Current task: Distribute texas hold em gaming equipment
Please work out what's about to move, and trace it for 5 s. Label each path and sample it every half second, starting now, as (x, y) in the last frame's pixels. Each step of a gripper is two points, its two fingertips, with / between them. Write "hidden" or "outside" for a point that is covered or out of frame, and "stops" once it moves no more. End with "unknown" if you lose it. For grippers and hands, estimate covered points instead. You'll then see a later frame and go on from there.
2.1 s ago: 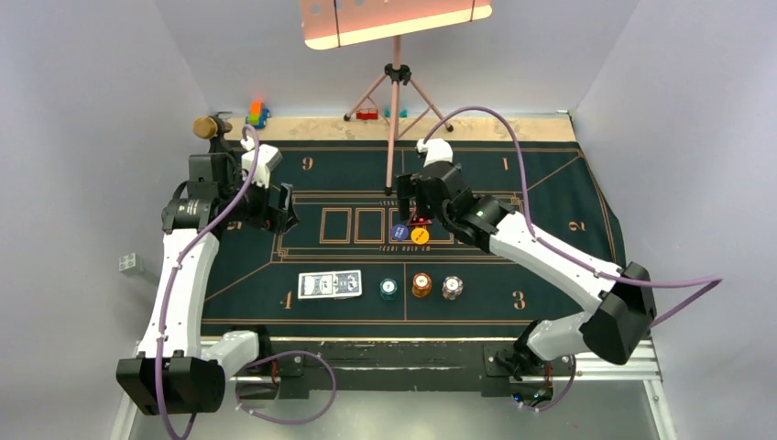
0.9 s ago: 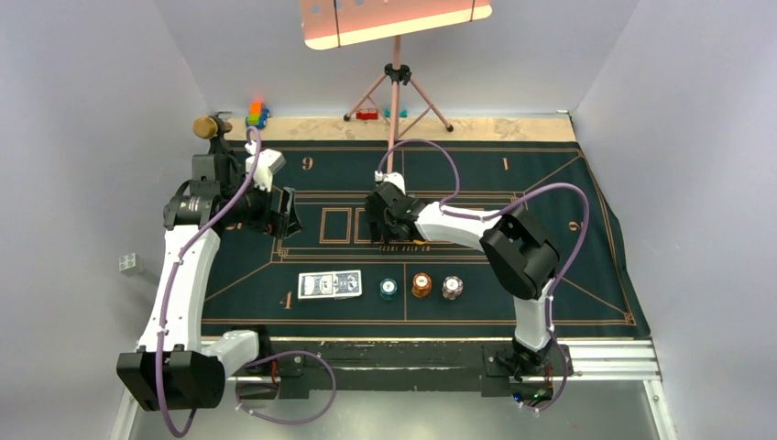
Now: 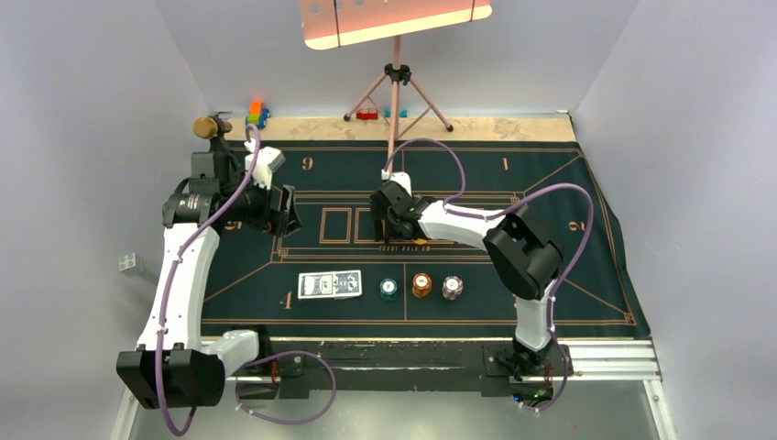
yellow round blind button: (420, 236) (420, 236) (420, 236) hidden hidden hidden hidden hidden hidden (463, 229) (501, 227)
right gripper: (380, 238)/(401, 236) (385, 241)/(403, 237) (362, 238)/(379, 234) (313, 243)/(331, 237) (307, 250)/(327, 242) (369, 250)/(393, 246) (402, 247)/(428, 246) (407, 242)/(430, 242) (421, 238)/(440, 237) (440, 222)/(461, 221) (438, 194)/(464, 196)

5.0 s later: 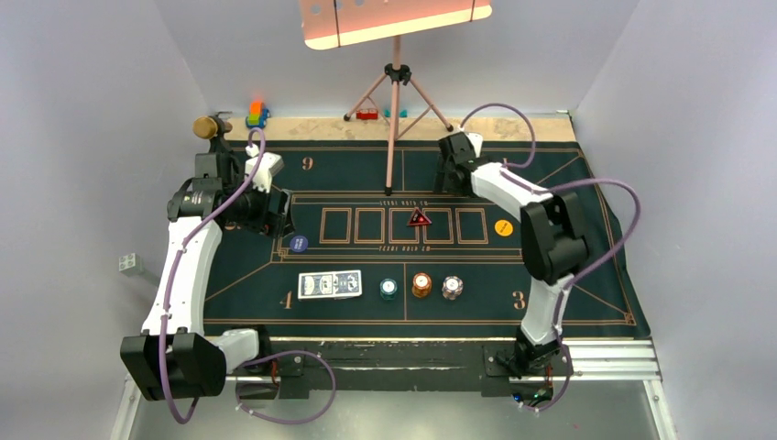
yellow round blind button: (504, 227) (504, 227) (504, 227) (504, 227) (504, 227) (500, 225) (480, 210) (449, 185) hidden hidden hidden
right gripper: (438, 192)/(464, 194) (483, 215)/(506, 226) (490, 220)/(515, 236) (492, 221)/(513, 235) (493, 220)/(513, 232) (490, 217)/(510, 229) (470, 203)/(489, 215) (440, 179)/(459, 189) (422, 183)/(443, 190) (398, 204)/(423, 204) (393, 220)/(418, 219)

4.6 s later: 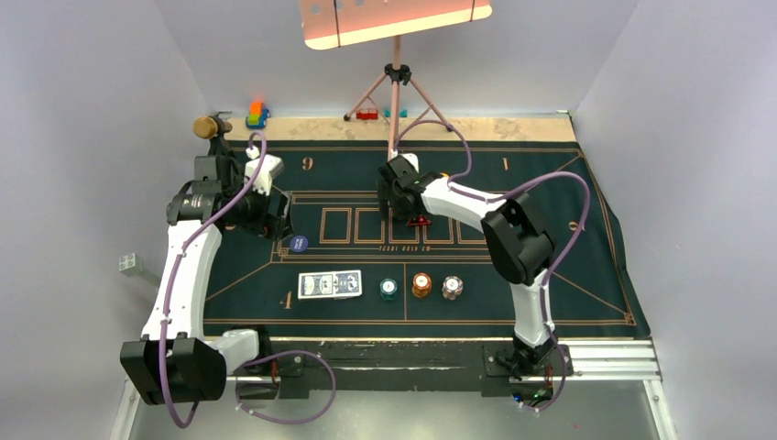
red and black triangular marker: (419, 219) (419, 219) (440, 232) (469, 248) (476, 252) (476, 252) hidden (489, 244) (489, 244) (492, 244) (497, 246)
right gripper: (384, 218)/(409, 218) (397, 221)/(421, 220) (424, 232)/(447, 231) (471, 239)/(492, 243) (449, 240)/(471, 244) (440, 245)/(464, 251) (470, 247)/(490, 259) (482, 241)/(502, 255) (475, 230)/(495, 243) (474, 231)/(494, 244) (482, 236)/(503, 249)

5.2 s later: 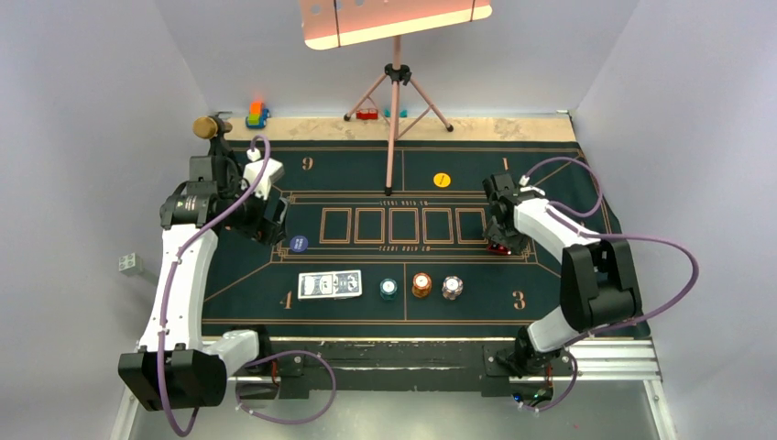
right gripper: (487, 238)/(507, 252) (414, 231)/(443, 233) (383, 285)/(408, 276) (379, 293)/(403, 285) (380, 299)/(401, 289) (382, 298)/(401, 289) (384, 298)/(401, 289) (357, 272)/(373, 264) (329, 246)/(344, 238) (318, 239)/(332, 231) (316, 241)/(332, 232)

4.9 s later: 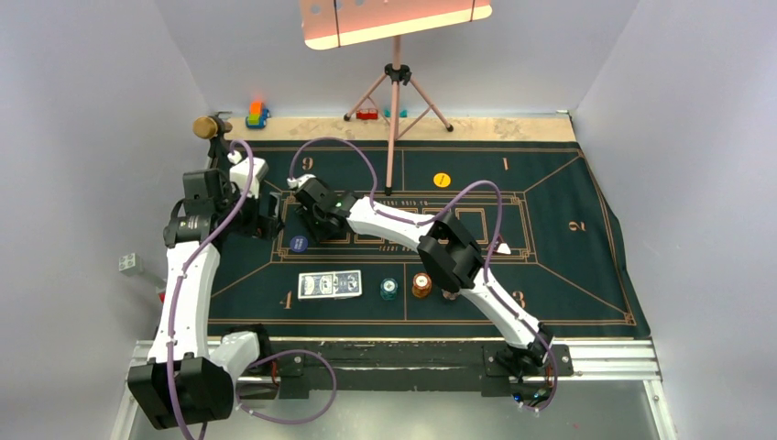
right gripper: (317, 241)/(331, 232) (313, 241)/(335, 231) (350, 239)/(373, 230) (365, 275)/(389, 266) (376, 298)/(399, 289) (382, 298)/(400, 289) (385, 296)/(401, 287) (406, 231)/(422, 227) (415, 204)/(431, 202) stops

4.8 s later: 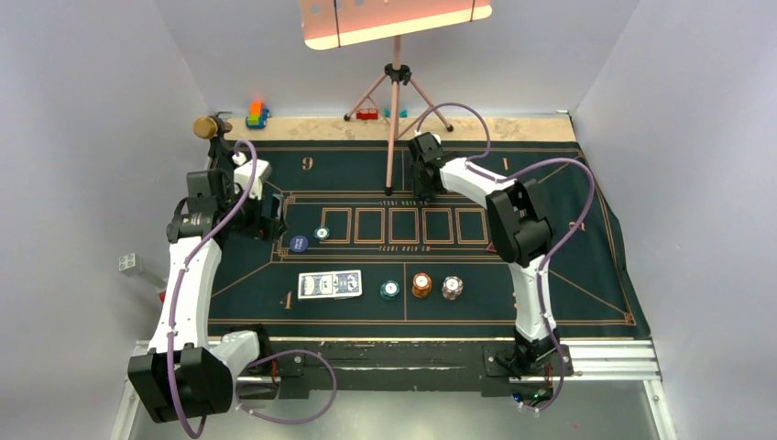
green poker chips: (388, 290) (388, 290) (388, 290) (388, 290) hidden hidden hidden hidden hidden hidden (484, 269)
right gripper: (418, 199)/(433, 197) (415, 199)/(436, 197) (384, 243)/(407, 235) (373, 285)/(396, 276) (372, 303)/(396, 293) (381, 302)/(399, 292) (384, 299)/(400, 290) (387, 278)/(403, 269) (443, 252)/(459, 250) (473, 252)/(488, 257) (475, 260)/(493, 270)

